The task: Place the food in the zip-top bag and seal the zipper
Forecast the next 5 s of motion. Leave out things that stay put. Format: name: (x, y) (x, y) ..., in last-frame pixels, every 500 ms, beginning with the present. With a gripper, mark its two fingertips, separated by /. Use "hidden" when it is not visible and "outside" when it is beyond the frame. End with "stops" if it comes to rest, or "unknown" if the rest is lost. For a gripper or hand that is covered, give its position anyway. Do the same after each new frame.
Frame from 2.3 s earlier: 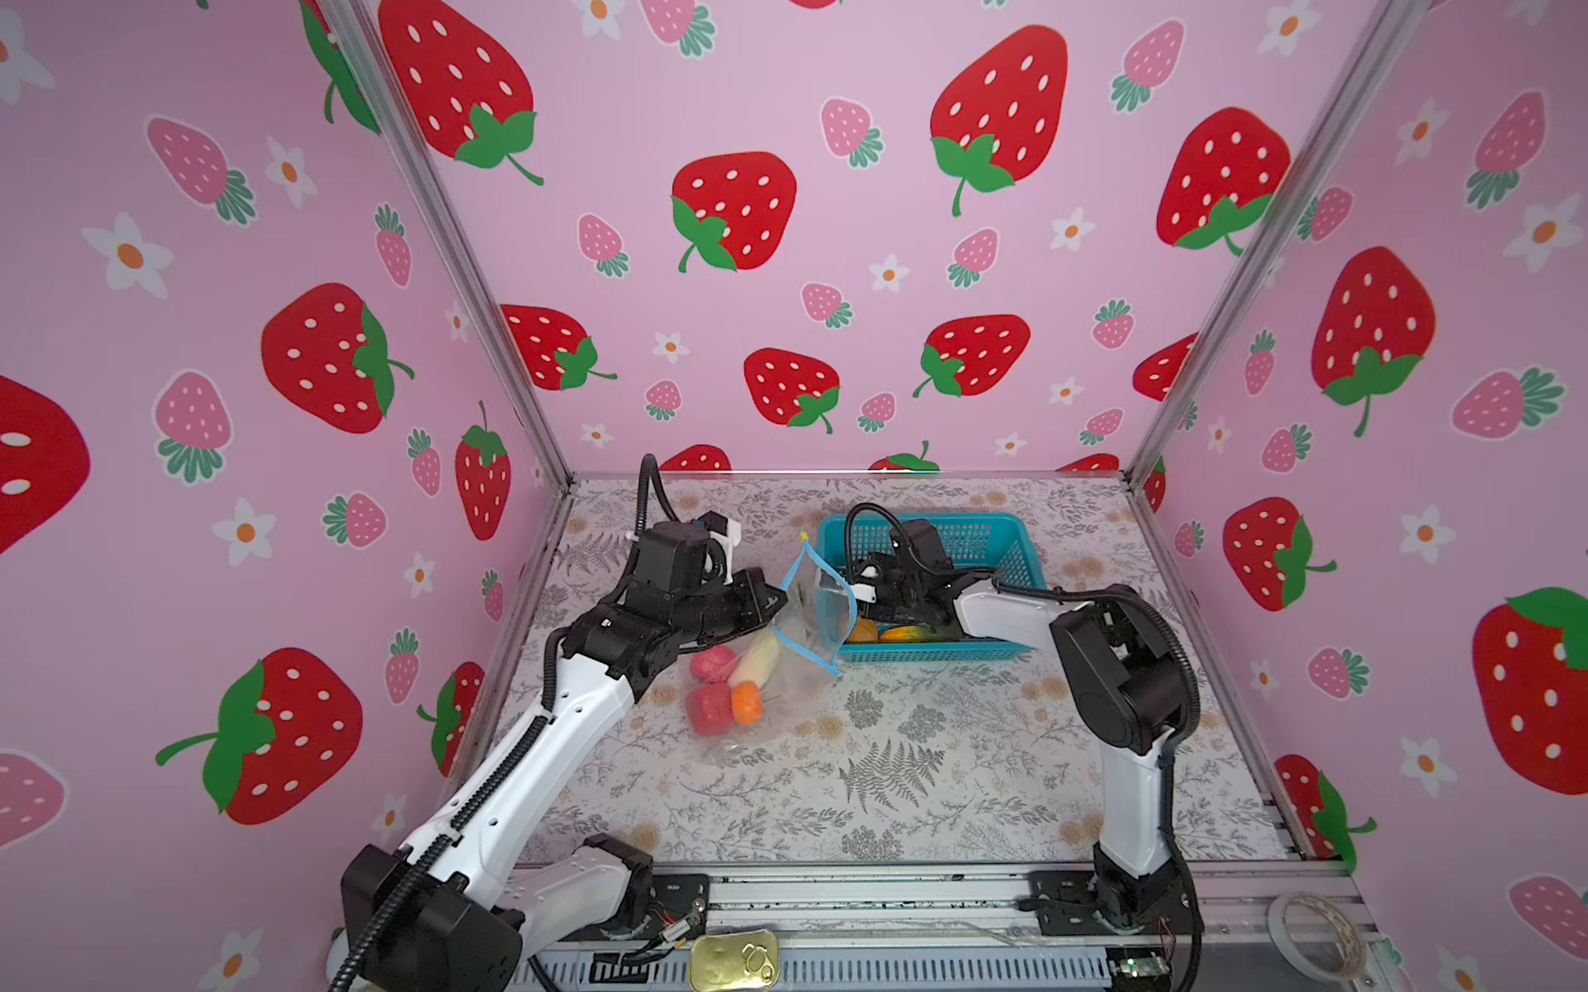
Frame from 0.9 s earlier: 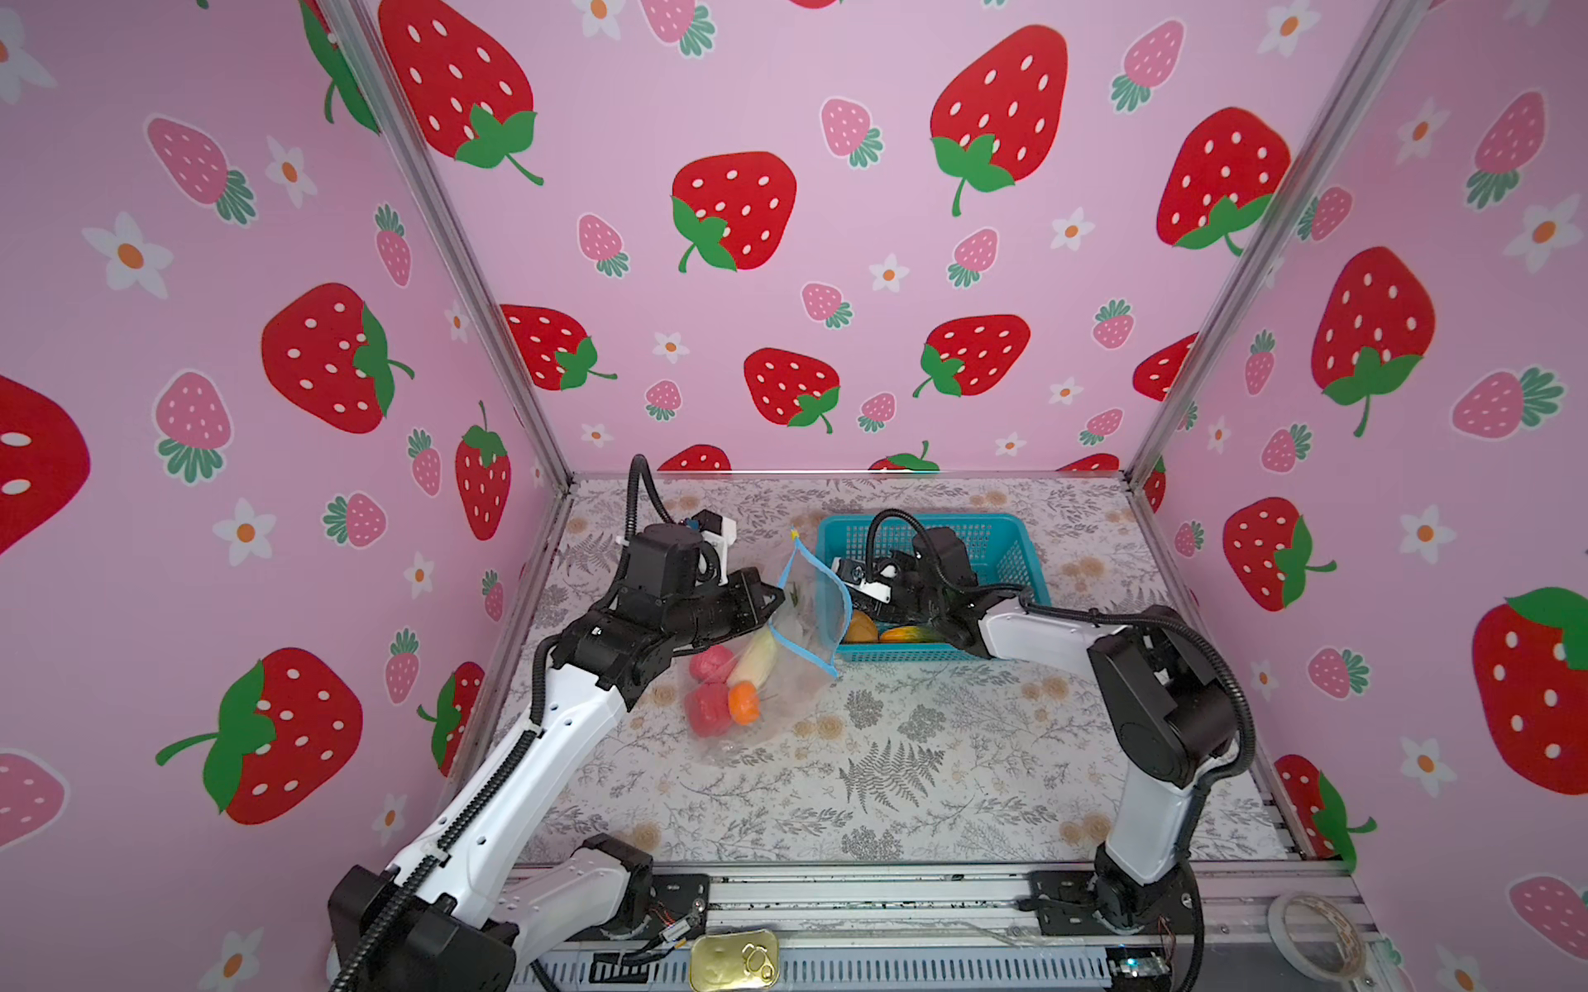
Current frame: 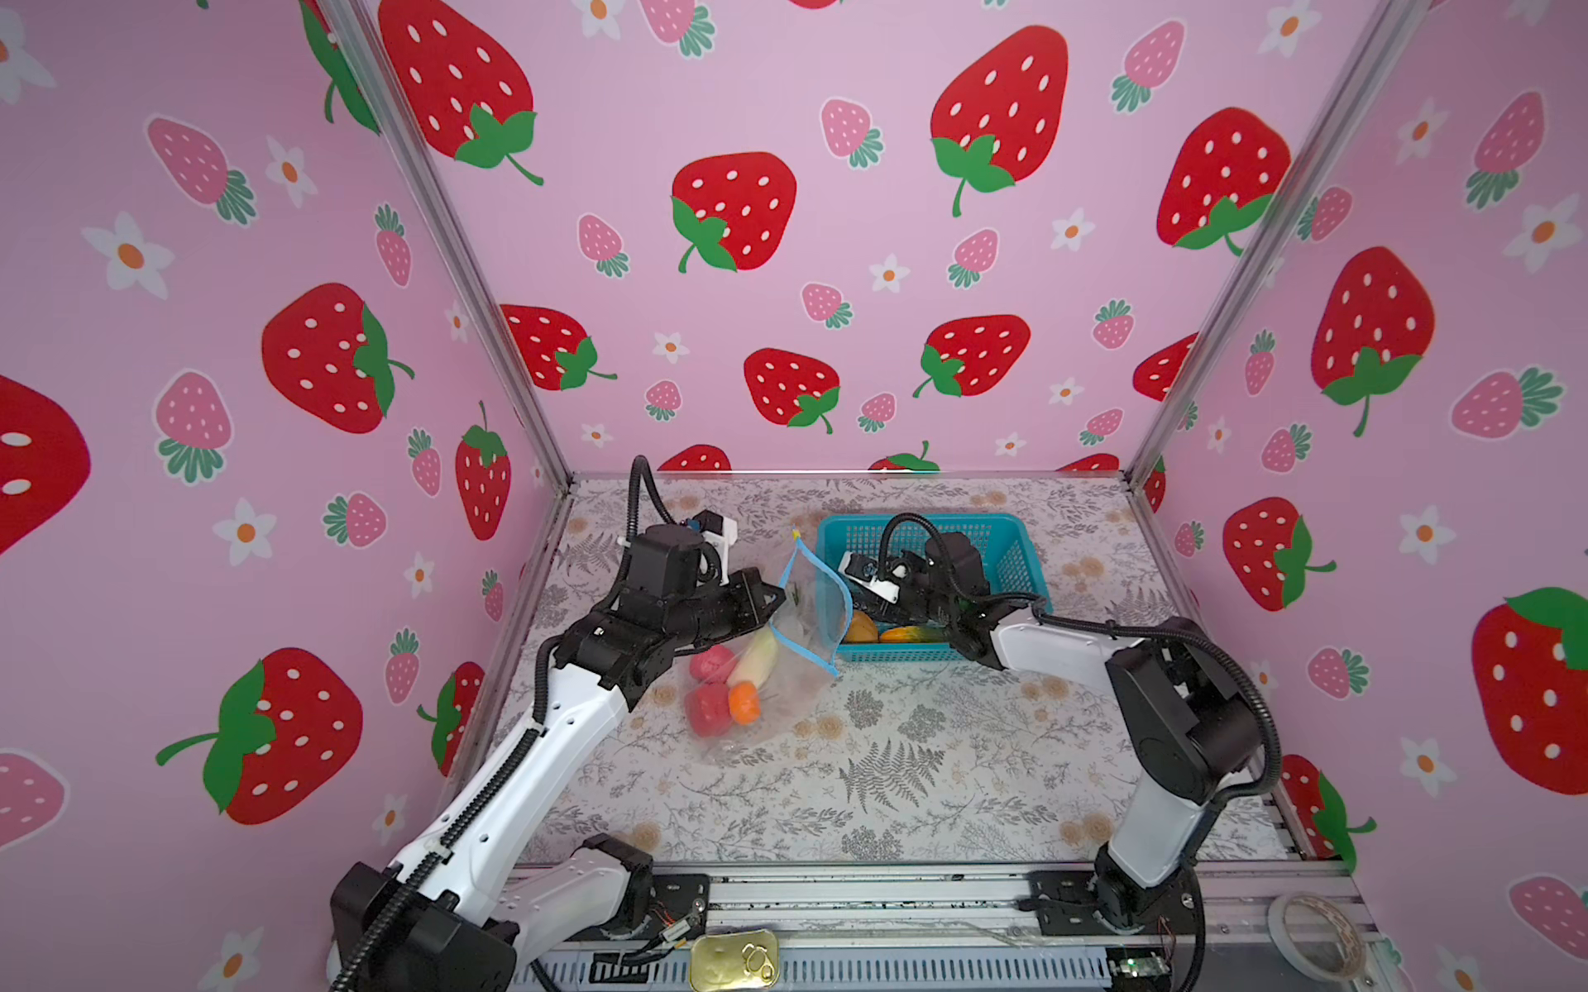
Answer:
dark purple toy eggplant: (883, 598) (883, 594) (883, 590) (879, 545) (851, 542) (812, 576) (801, 589) (800, 596) (792, 626) (777, 665) (777, 665)
robot's right gripper: (851, 579)/(856, 566) (852, 576)/(858, 562) (853, 574)/(860, 562) (865, 531)/(875, 520) (847, 520)/(856, 512) (801, 559)/(809, 551) (795, 569)/(804, 562) (797, 573)/(807, 567) (797, 574)/(815, 562) (798, 574)/(817, 562) (840, 559)/(866, 536)

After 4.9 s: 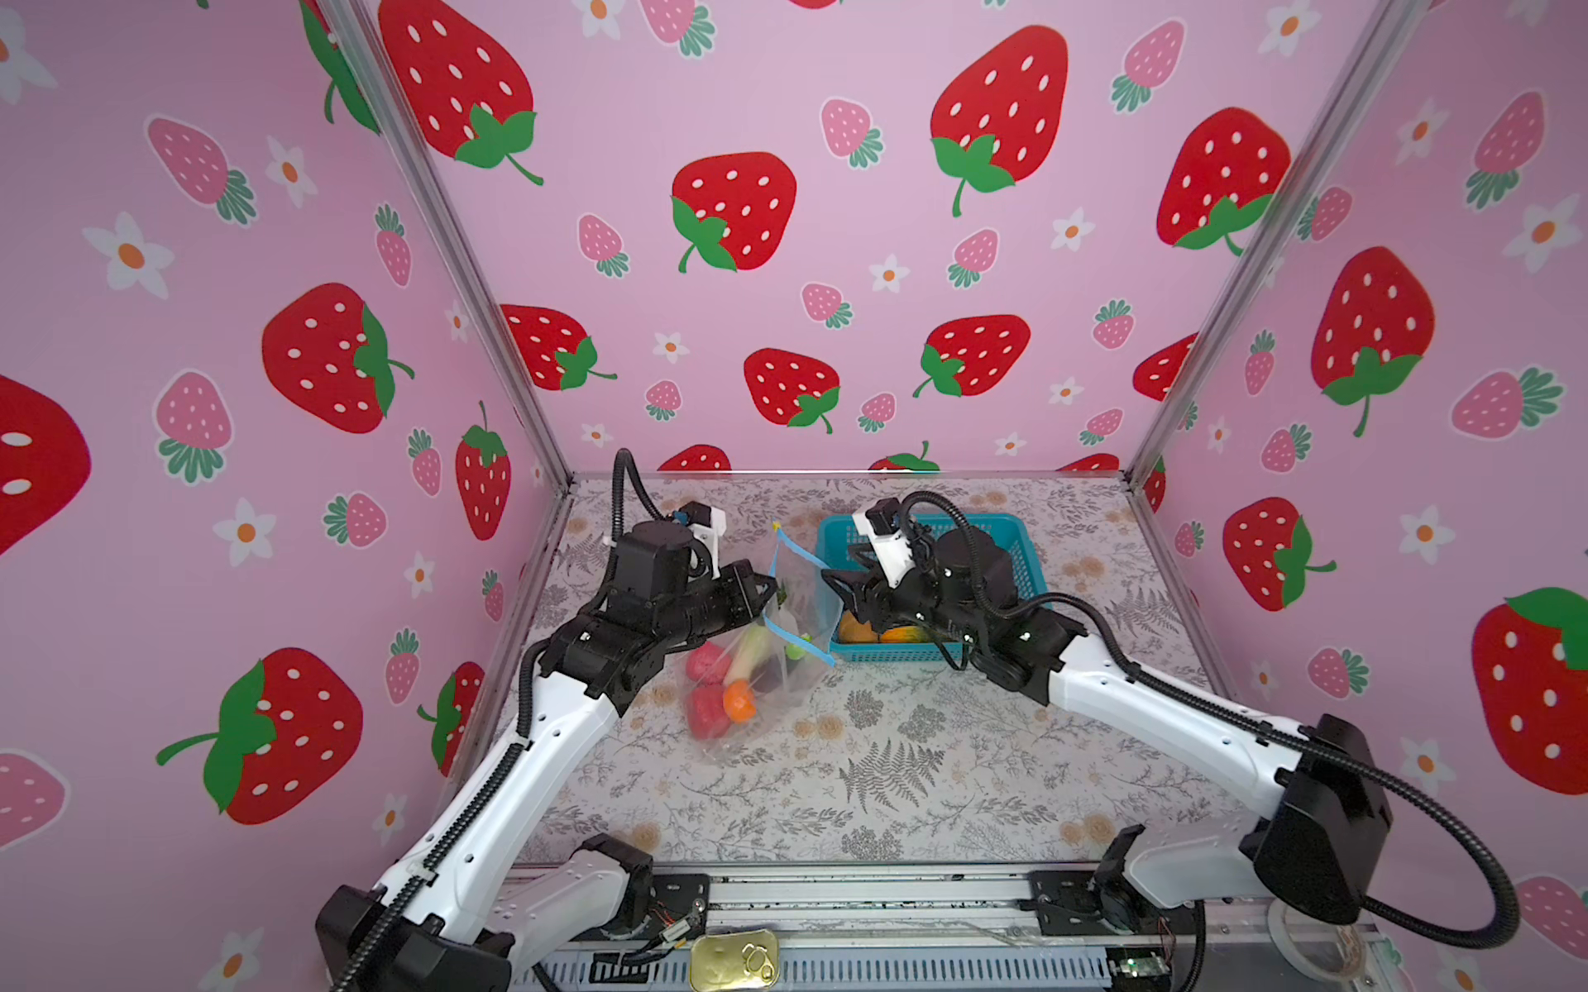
robot's right gripper: (825, 571)/(849, 550) (877, 576)/(904, 551) (887, 600)/(910, 573) (889, 614)/(904, 592) (882, 618)/(896, 597) (879, 623)/(891, 606) (882, 603)/(890, 593) (884, 589)/(890, 583) (891, 570)/(898, 565) (870, 583)/(889, 565) (863, 582)/(875, 570)

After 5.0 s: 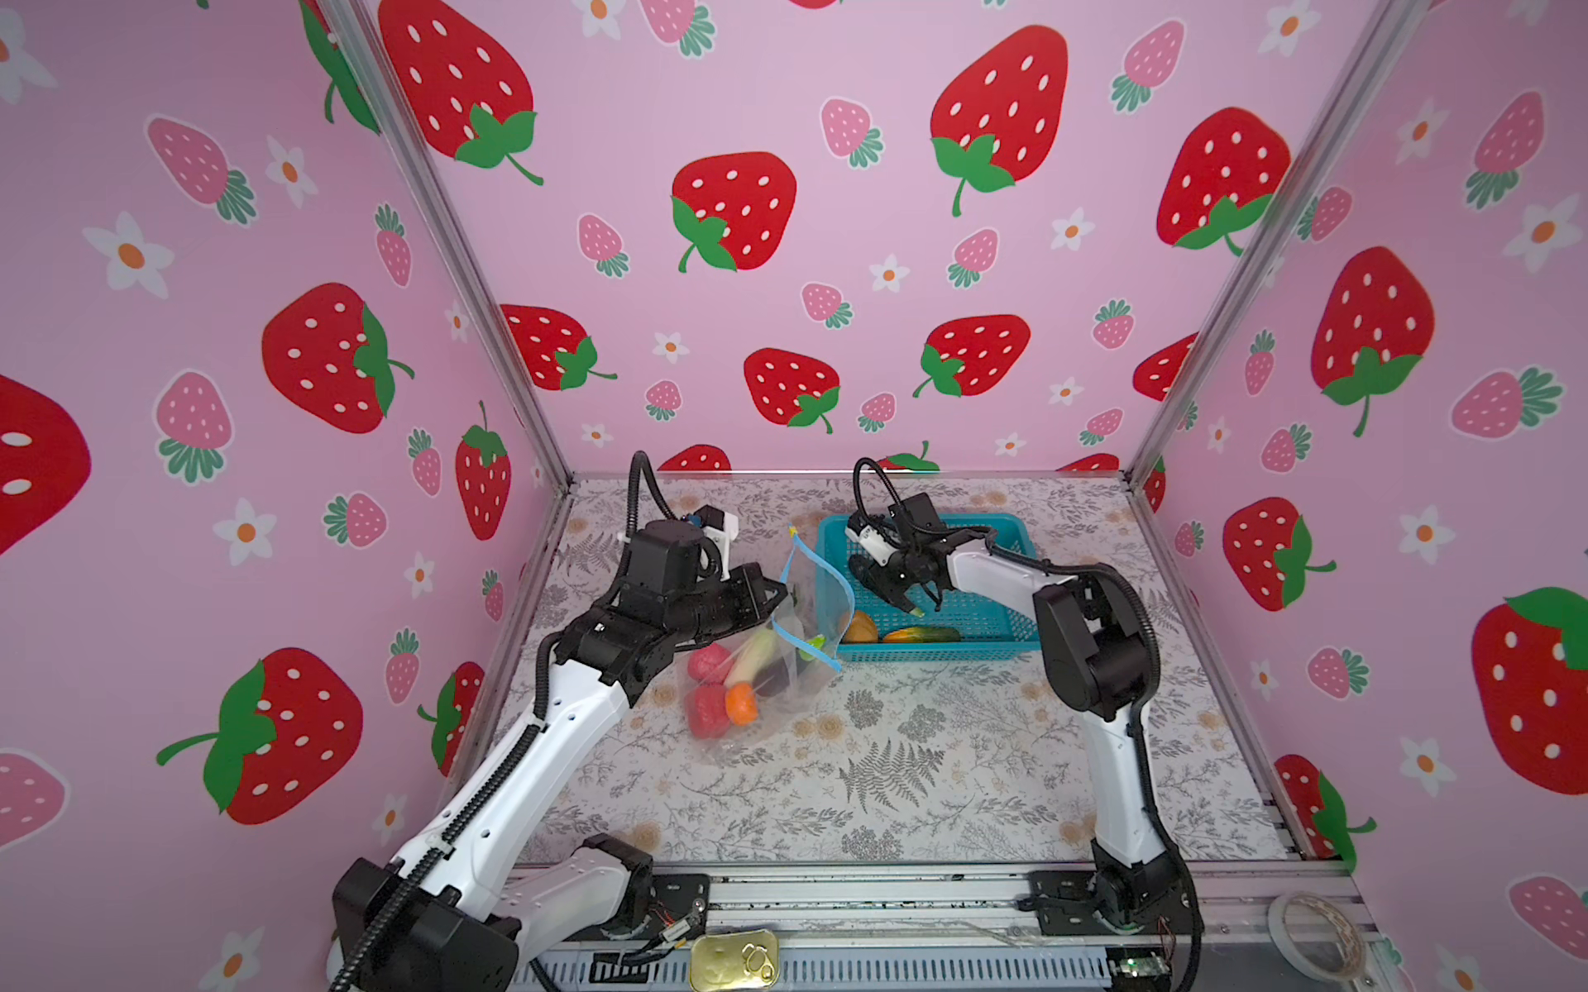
dark purple toy eggplant: (886, 585) (883, 583) (887, 574) (893, 564) (897, 562) (888, 565) (866, 578) (858, 593) stops
robot's right gripper: (863, 582)/(875, 570) (863, 577)/(875, 566) (867, 564)/(880, 551) (870, 560)/(883, 547) (881, 554)/(892, 538) (860, 568)/(869, 547) (839, 580)/(845, 557) (830, 599)/(835, 576) (818, 603)/(824, 581) stops

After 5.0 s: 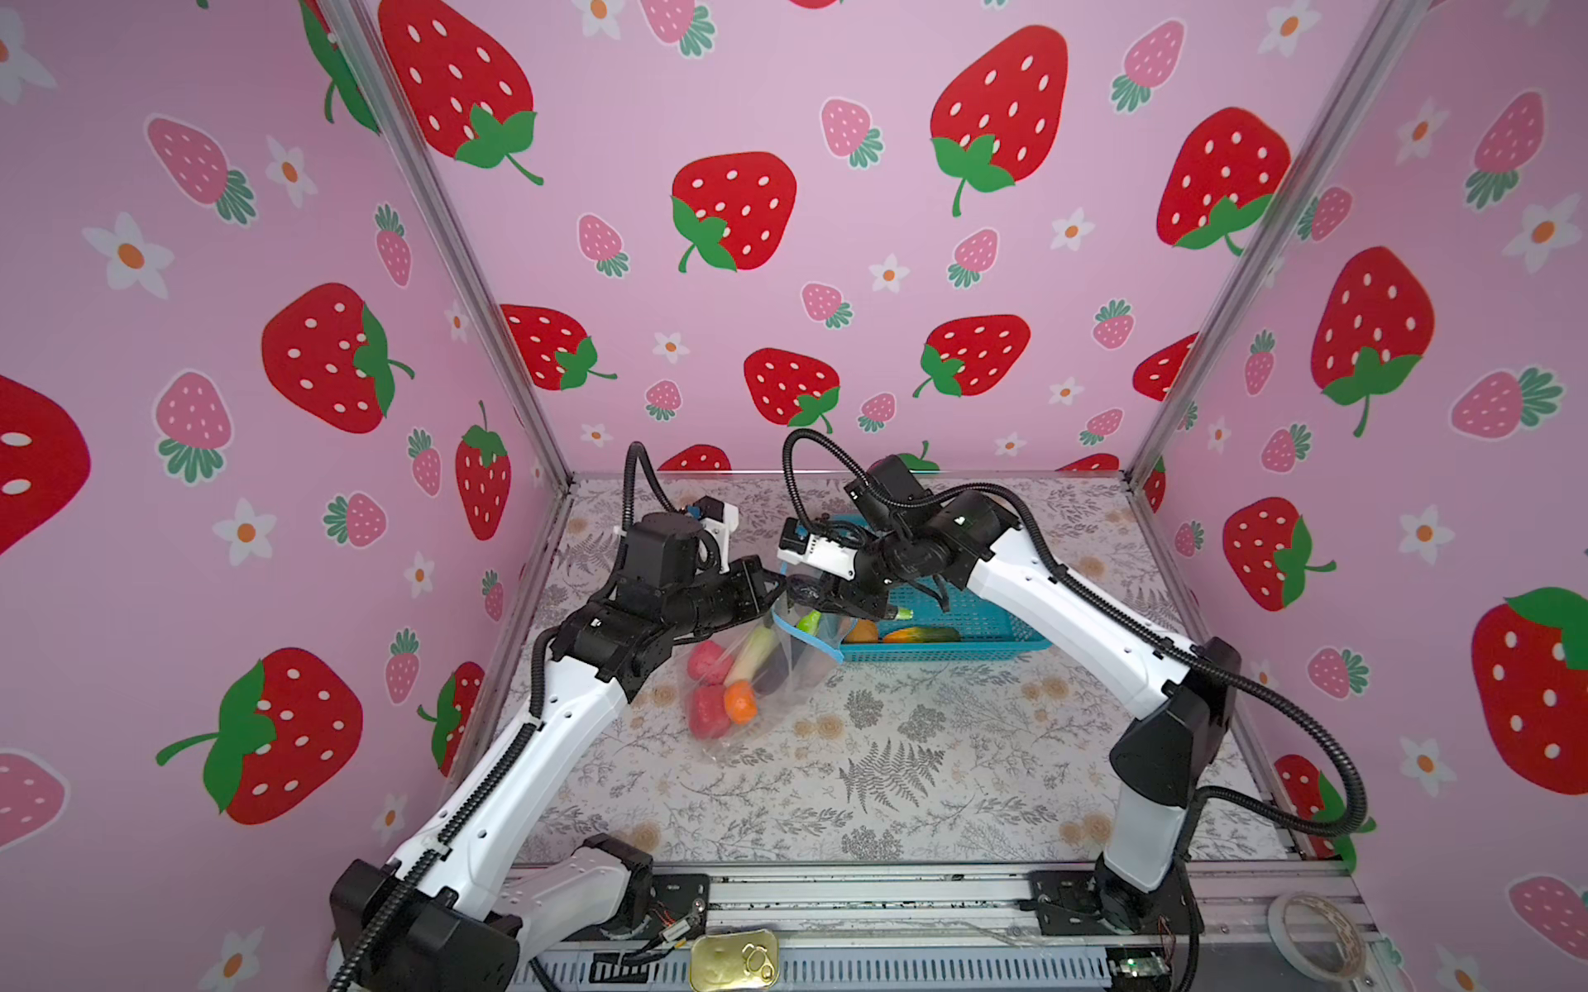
dark purple toy eggplant: (846, 595) (841, 600) (754, 655) stops
robot's right gripper: (817, 608)/(823, 584) (813, 613)/(820, 586) (811, 614)/(819, 581) (815, 608)/(823, 575) (847, 601)/(861, 562) (883, 609)/(905, 577) (891, 595)/(918, 575) (875, 603)/(901, 589) (851, 615)/(878, 601) (842, 628)/(868, 614) (844, 638)/(873, 622)

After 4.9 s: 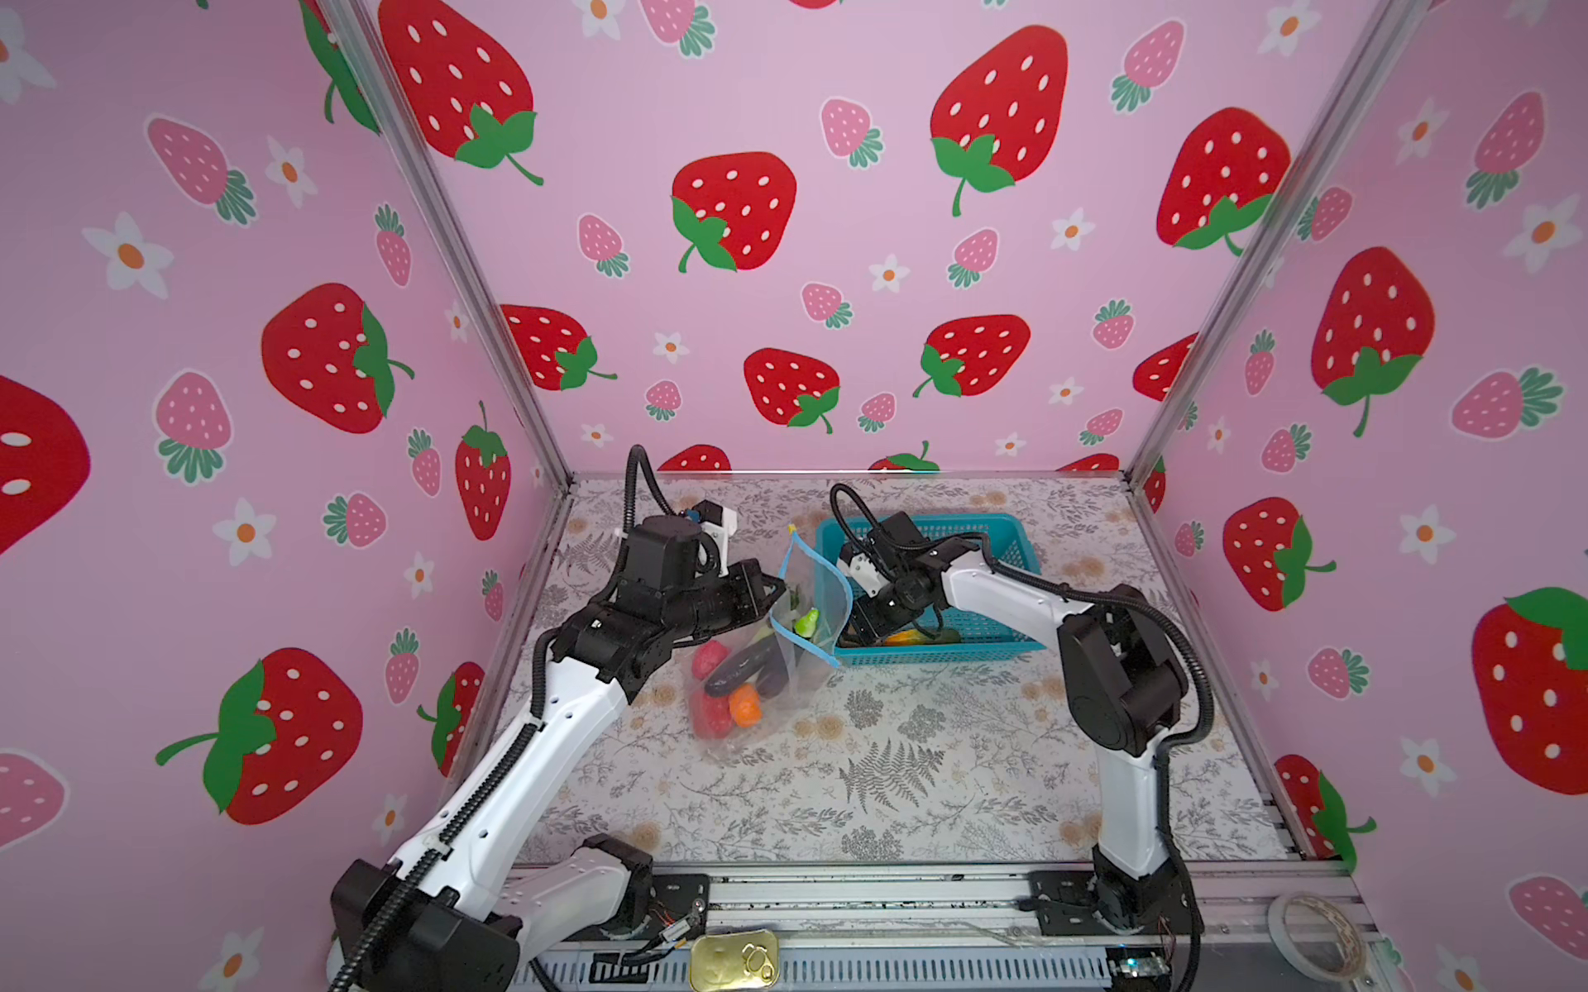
orange-brown toy potato: (858, 630) (858, 630) (858, 630) (858, 630) (861, 627) (865, 621) (873, 603) (853, 585) (833, 568) (820, 565) (811, 586)
robot's right gripper: (843, 637)/(872, 621) (842, 640)/(873, 624) (844, 638)/(869, 625) (844, 634)/(867, 623) (848, 630)/(869, 619) (851, 619)/(871, 609) (858, 600)/(878, 591) (868, 574)/(889, 564) (844, 552)/(865, 537) (804, 582)/(824, 564) (803, 591)/(823, 571)

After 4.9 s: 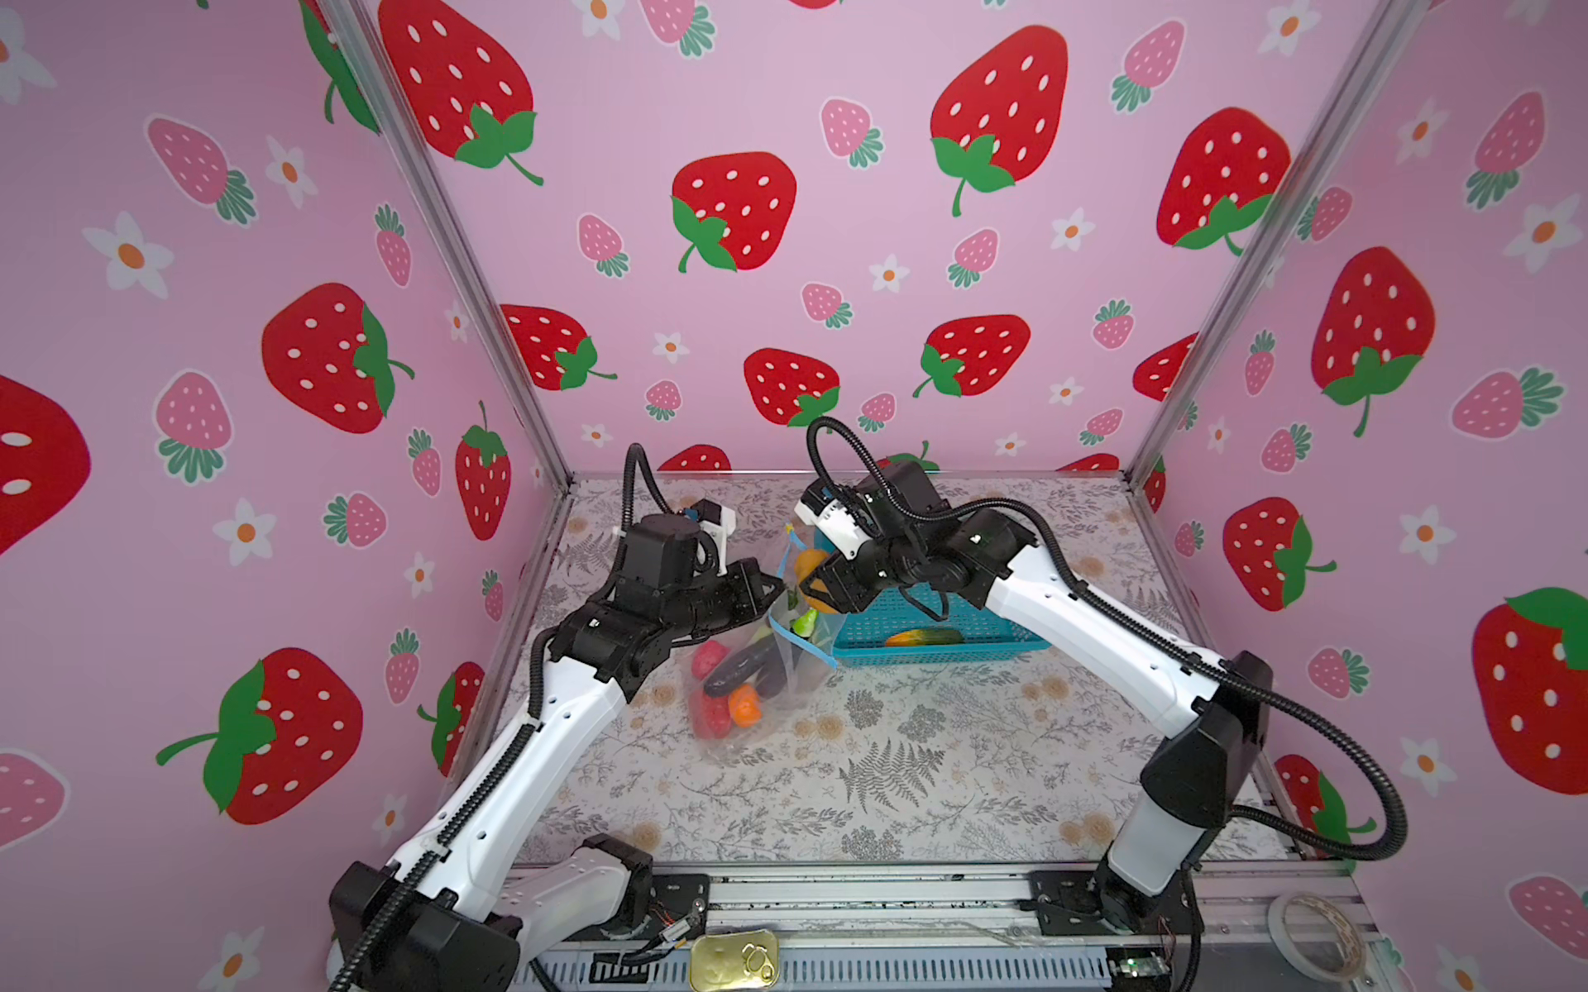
orange-brown toy potato: (816, 578) (792, 618) (772, 660) (772, 690) stops
green and orange toy vegetable: (923, 637) (923, 637) (923, 637) (923, 637) (923, 637) (923, 637) (923, 637) (918, 637) (909, 637) (889, 635) (881, 636)
robot's right gripper: (803, 588)/(824, 569) (802, 597)/(828, 573) (801, 597)/(830, 571) (804, 590)/(833, 562) (871, 556)/(904, 536) (914, 589)/(952, 582) (932, 609)/(973, 614) (926, 620)/(970, 638) (910, 623)/(948, 643) (885, 606)/(921, 626) (864, 584)/(899, 602)

